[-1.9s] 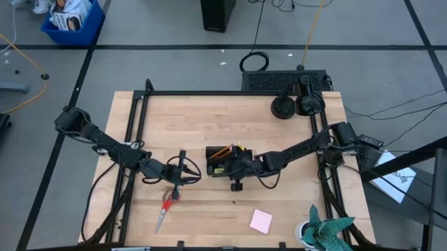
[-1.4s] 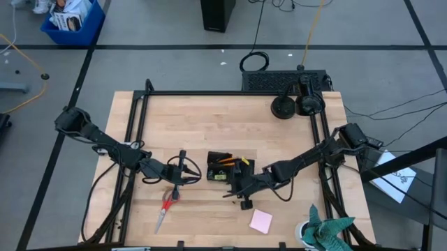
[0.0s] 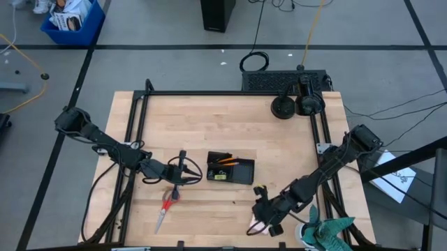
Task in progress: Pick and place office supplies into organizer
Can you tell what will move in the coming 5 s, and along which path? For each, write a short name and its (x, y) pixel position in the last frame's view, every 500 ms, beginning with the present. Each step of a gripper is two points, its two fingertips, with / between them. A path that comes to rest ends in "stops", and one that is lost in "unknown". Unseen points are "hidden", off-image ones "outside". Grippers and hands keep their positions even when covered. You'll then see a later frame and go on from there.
pink sticky note pad: (260, 222) (260, 222) (261, 221) (258, 219) (252, 215) (247, 210) stops
pink sticky note pad: (260, 223) (260, 223) (261, 222) (258, 220) (252, 215) (247, 211) stops
robot's left gripper: (202, 177)/(201, 179) (200, 191)/(200, 194) (216, 210)/(215, 212) (226, 209)/(226, 212) (227, 211)/(226, 213) (225, 211)/(224, 213) (229, 214)/(228, 216) (236, 221)/(233, 224) (240, 211)/(233, 218) (239, 208)/(232, 214) (237, 209)/(234, 212)
robot's right gripper: (254, 221)/(252, 215) (261, 213)/(260, 209) (279, 234)/(278, 231) (276, 232)/(275, 230) (260, 223)/(259, 221) (254, 218)/(253, 216) (252, 210)/(252, 207) (254, 203)/(254, 201) (250, 201)/(251, 199) stops

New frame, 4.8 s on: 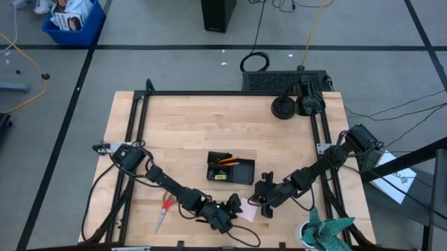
pink sticky note pad: (247, 210) (247, 208) (247, 214) (246, 220) (245, 221) (246, 221) (248, 219) (249, 217) (249, 228) stops
pink sticky note pad: (247, 211) (248, 209) (250, 211) (253, 213) (253, 213) (253, 213) (252, 214) (251, 215) (249, 228) stops
robot's left gripper: (239, 209)/(233, 213) (236, 210)/(235, 210) (239, 212)/(239, 212) (241, 208)/(241, 208) (236, 214)/(236, 215) (238, 220)/(233, 226) (243, 214)/(238, 220) (247, 206)/(244, 211) (244, 209)/(241, 214) (244, 208)/(241, 213) (243, 204)/(242, 210)
robot's right gripper: (250, 200)/(250, 198) (249, 201)/(249, 199) (248, 208)/(248, 205) (255, 215)/(253, 208) (260, 216)/(258, 208) (254, 208)/(254, 202) (254, 211)/(254, 205) (254, 214)/(253, 208) (258, 220)/(256, 214) (262, 226)/(260, 219) (262, 243)/(259, 236)

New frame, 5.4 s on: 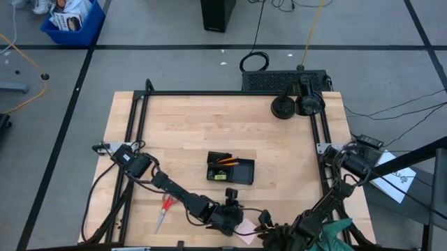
pink sticky note pad: (246, 231) (244, 231) (245, 230) (245, 230) (248, 228) (256, 224) (262, 210) (262, 192) (263, 189) stops
robot's left gripper: (241, 209)/(240, 215) (241, 212)/(240, 218) (241, 213)/(240, 219) (241, 213)/(240, 219) (242, 211)/(240, 217) (232, 199)/(231, 205) (224, 197)/(224, 203) (221, 205)/(221, 211) (224, 204)/(224, 210) (227, 209)/(226, 216) (237, 225)/(235, 232)
robot's right gripper: (257, 238)/(254, 232) (253, 235)/(250, 230) (249, 235)/(247, 231) (247, 231)/(247, 231) (252, 232)/(252, 232) (257, 221)/(257, 221) (254, 201)/(254, 201) (250, 183)/(250, 183) (260, 194)/(259, 190) (262, 206)/(259, 195) (265, 223)/(260, 214)

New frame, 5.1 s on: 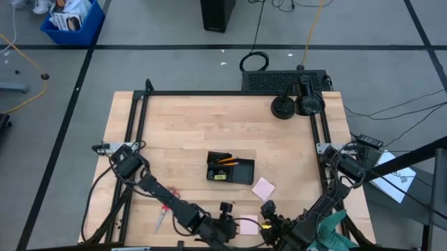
pink sticky note pad: (249, 224) (249, 224) (250, 225) (249, 223) (246, 211) (242, 191) (241, 175) (243, 170) stops
robot's left gripper: (240, 226)/(238, 234) (243, 225)/(242, 232) (243, 224)/(242, 231) (243, 224)/(242, 231) (227, 219)/(225, 226) (220, 221)/(219, 228) stops
robot's right gripper: (265, 221)/(260, 212) (260, 220)/(256, 213) (257, 225)/(253, 218) (255, 226)/(254, 226) (249, 209)/(249, 209) (243, 190)/(243, 190) (245, 174)/(245, 174) (246, 166)/(246, 166) (249, 165)/(249, 165) (248, 166)/(248, 166) (246, 167)/(246, 167)

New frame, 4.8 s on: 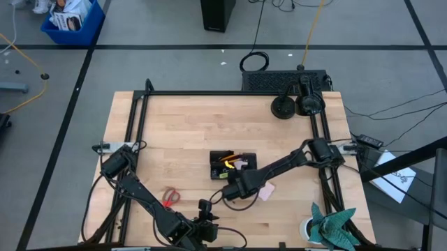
pink sticky note pad: (263, 189) (263, 189) (263, 189) (263, 189) (263, 189) (263, 189) (256, 197) (249, 209) stops
robot's left gripper: (220, 218)/(219, 225) (219, 218)/(219, 225) (219, 218)/(218, 226) (219, 219)/(219, 226) (220, 219)/(219, 226) (222, 221)/(221, 228) (222, 221)/(221, 228) (222, 221)/(221, 228) (222, 221)/(222, 228) (230, 223)/(229, 230) (237, 211)/(238, 218)
robot's right gripper: (246, 167)/(246, 167) (246, 172)/(246, 170) (245, 174)/(245, 168) (244, 178)/(245, 170) (255, 205)/(253, 199) (257, 190)/(257, 190) (253, 196)/(253, 196) (245, 210)/(245, 210) (241, 221)/(240, 218) (258, 236)/(253, 226) (254, 226)/(250, 218)

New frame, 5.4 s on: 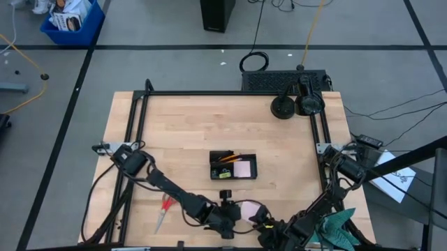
pink sticky note pad: (250, 212) (250, 210) (249, 206) (256, 199) (248, 204) (248, 184) (245, 168) (245, 162) (243, 166) (243, 168) (244, 173)
robot's left gripper: (241, 210)/(241, 217) (241, 211)/(241, 218) (241, 212)/(241, 219) (240, 213)/(240, 220) (238, 214)/(238, 221) (233, 220)/(232, 227) (230, 220)/(229, 227) (230, 220)/(229, 227) (230, 220)/(229, 227) (230, 220)/(229, 227) (234, 220)/(234, 227)
robot's right gripper: (253, 224)/(250, 218) (255, 217)/(252, 212) (254, 211)/(253, 208) (255, 211)/(255, 211) (250, 219)/(250, 219) (245, 191)/(245, 191) (240, 173)/(240, 173) (241, 162)/(241, 162) (236, 167)/(236, 167) (234, 172)/(234, 172) (234, 175)/(234, 168)

